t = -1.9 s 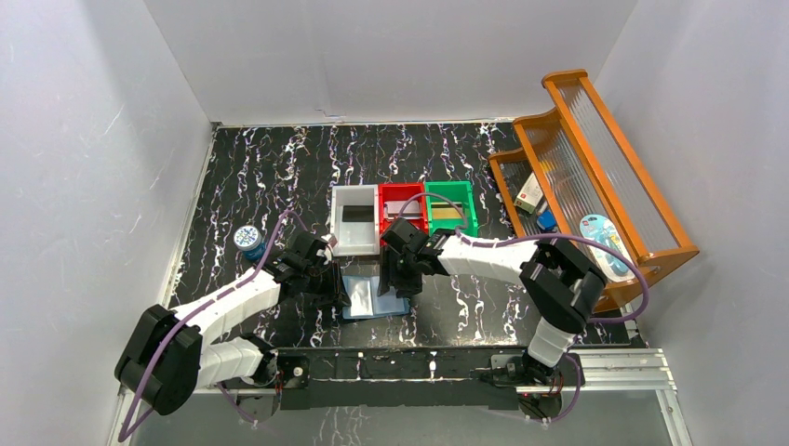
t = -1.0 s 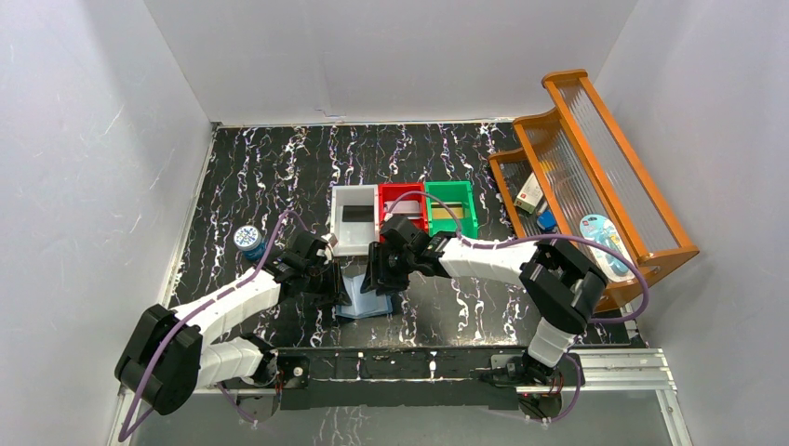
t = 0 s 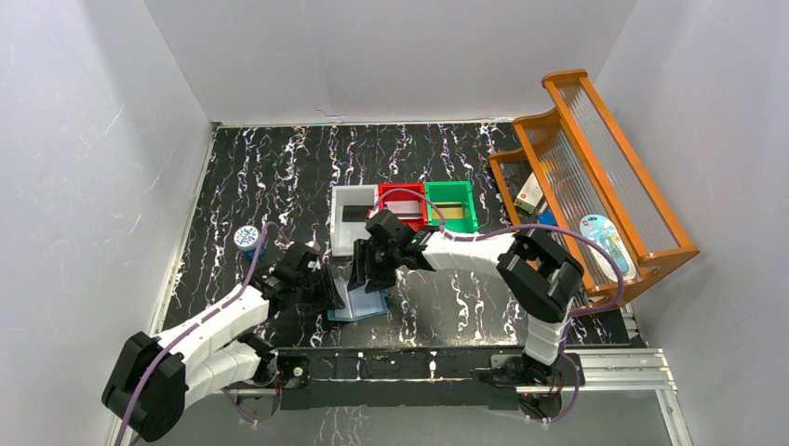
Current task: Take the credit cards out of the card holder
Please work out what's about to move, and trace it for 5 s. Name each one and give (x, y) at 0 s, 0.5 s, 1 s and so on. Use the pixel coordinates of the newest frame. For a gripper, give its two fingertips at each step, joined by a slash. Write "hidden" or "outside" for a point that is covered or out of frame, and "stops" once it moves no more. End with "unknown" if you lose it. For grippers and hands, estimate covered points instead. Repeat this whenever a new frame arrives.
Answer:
blue card holder: (357, 299) (358, 299) (359, 299) (361, 301) (367, 303) (372, 302) (371, 301) (372, 301) (373, 303) stops
robot's left gripper: (332, 308)/(343, 305) (332, 298)/(337, 297) (334, 299)/(336, 299) (335, 302)/(337, 301) (341, 304)/(343, 304) (345, 303)/(348, 302) (322, 294)/(338, 287) (342, 299)/(350, 296) (344, 304)/(347, 303) stops
robot's right gripper: (348, 288)/(365, 290) (362, 292)/(379, 293) (362, 292)/(378, 294) (358, 293)/(372, 294) (344, 291)/(357, 293) (349, 295)/(361, 297) (357, 298)/(369, 300) (357, 298)/(369, 299) (359, 294)/(372, 296) stops

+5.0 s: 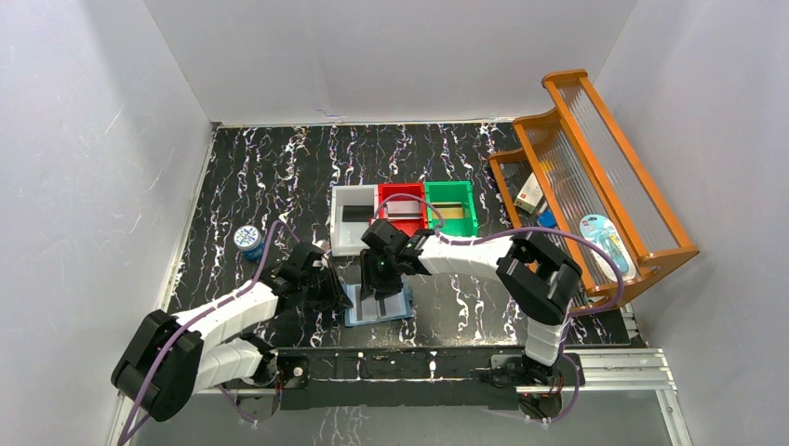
robot's left gripper: (347, 305)/(350, 304) (345, 305)/(350, 304) (351, 304)/(353, 303) (351, 304)/(353, 303) (351, 305)/(352, 304) (350, 305)/(352, 304) (350, 305)/(352, 304) (350, 305)/(351, 304) (337, 305)/(350, 301) (351, 281)/(362, 278) (362, 305)/(366, 304)
robot's right gripper: (362, 296)/(376, 297) (363, 297)/(378, 298) (362, 297)/(379, 299) (365, 297)/(383, 297) (363, 297)/(377, 299) (373, 299)/(376, 300) (373, 297)/(373, 297) (378, 295)/(378, 295) (385, 295)/(385, 295) stops

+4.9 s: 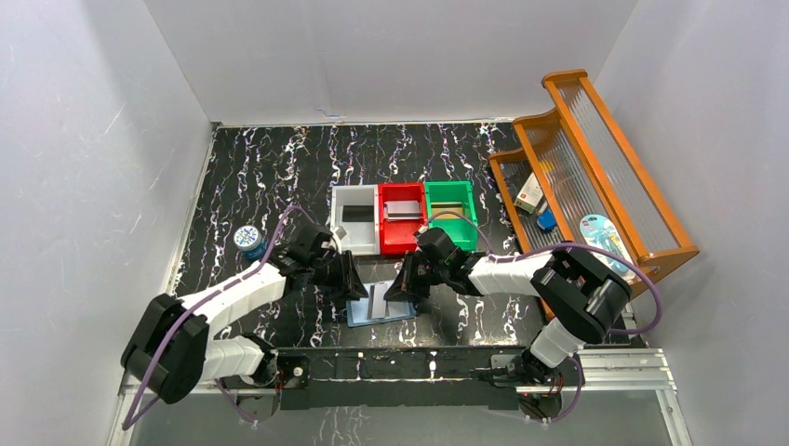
grey card with dark stripe: (394, 299) (394, 299) (394, 299) (394, 299) (392, 283) (393, 258) (401, 225) hidden hidden hidden hidden
robot's left gripper: (359, 297)/(367, 294) (360, 307)/(364, 306) (362, 308)/(364, 307) (362, 307)/(364, 307) (350, 303)/(363, 300) (334, 294)/(358, 287) (308, 280)/(341, 269) (286, 269)/(324, 261) (280, 263)/(317, 253) stops
robot's right gripper: (386, 296)/(386, 296) (385, 296)/(385, 296) (379, 297)/(381, 298) (376, 301)/(376, 301) (385, 288)/(385, 288) (394, 257)/(394, 257) (414, 214)/(414, 214) (404, 204)/(404, 204) (405, 205)/(405, 205) (405, 206)/(406, 204) (404, 211)/(406, 205)

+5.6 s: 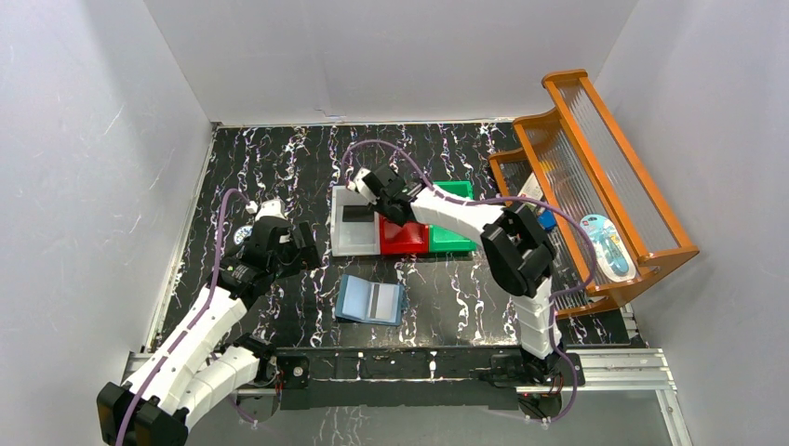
robot's left gripper: (279, 263)/(316, 253) (290, 260)/(326, 253) (309, 265)/(342, 260) (337, 272)/(364, 268) (354, 279)/(378, 277) (364, 284)/(384, 283) (364, 295)/(380, 293) (364, 306)/(374, 303) stops
robot's right gripper: (400, 216)/(405, 209) (378, 241)/(395, 238) (370, 291)/(382, 293) (376, 299)/(387, 301) (378, 302)/(389, 304) (382, 301)/(394, 303) (386, 299)/(394, 300) (387, 300)/(393, 302) (387, 300)/(392, 302) (386, 298)/(394, 301) (384, 293)/(392, 295)

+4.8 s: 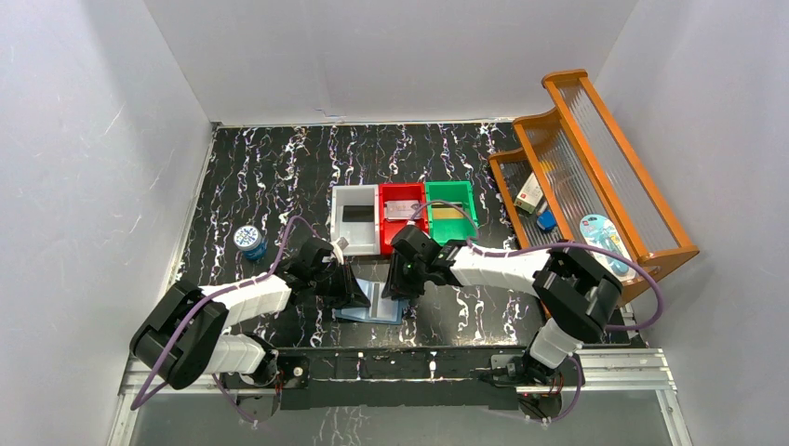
grey card with dark stripe: (383, 302) (382, 302) (380, 302) (378, 302) (377, 302) (375, 302) (372, 302) (370, 302) stops

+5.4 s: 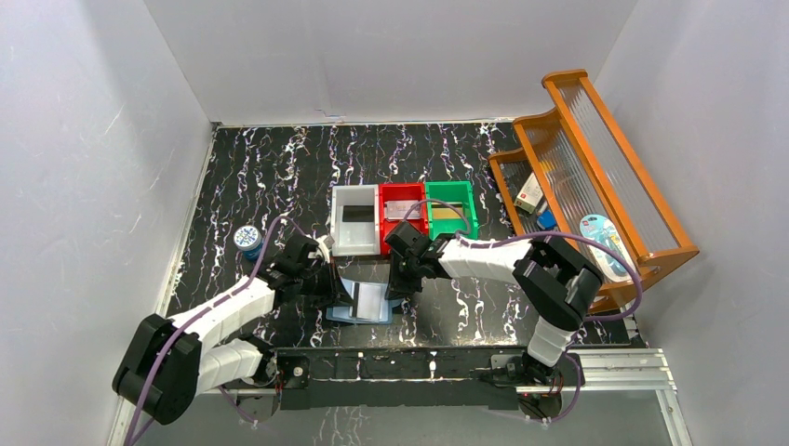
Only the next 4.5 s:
robot's right gripper: (388, 296)/(389, 296) (387, 294)/(391, 295) (374, 284)/(383, 285) (373, 297)/(382, 297) (378, 297)/(384, 298) (361, 284)/(370, 285) (363, 300)/(371, 301) (364, 299)/(370, 301) (363, 297)/(371, 299) (374, 282)/(388, 284)

